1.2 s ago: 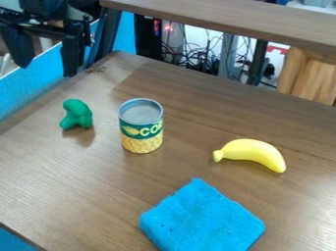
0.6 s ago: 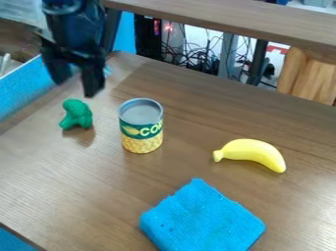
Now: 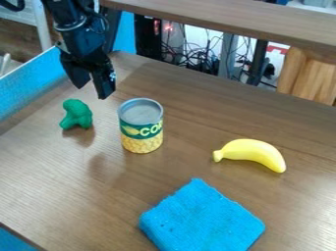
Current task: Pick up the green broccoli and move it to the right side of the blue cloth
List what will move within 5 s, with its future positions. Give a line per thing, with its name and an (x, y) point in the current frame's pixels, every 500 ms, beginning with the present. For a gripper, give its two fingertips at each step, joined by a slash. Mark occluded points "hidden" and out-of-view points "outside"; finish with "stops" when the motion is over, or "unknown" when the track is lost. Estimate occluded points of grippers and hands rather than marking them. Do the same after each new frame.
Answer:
green toy broccoli: (77, 114) (77, 114) (77, 114) (77, 114) (74, 112) (60, 110) (59, 104) (84, 91) (127, 113) (184, 162) (249, 191)
black robot gripper: (79, 88)/(102, 99) (66, 90)/(89, 101) (53, 100)/(84, 103) (47, 105)/(81, 103) (47, 110)/(80, 106) (42, 118)/(76, 114) (46, 114)/(76, 110) (71, 102)/(99, 98) (112, 123)/(143, 123) (167, 168)/(202, 178) (230, 193)/(268, 211)

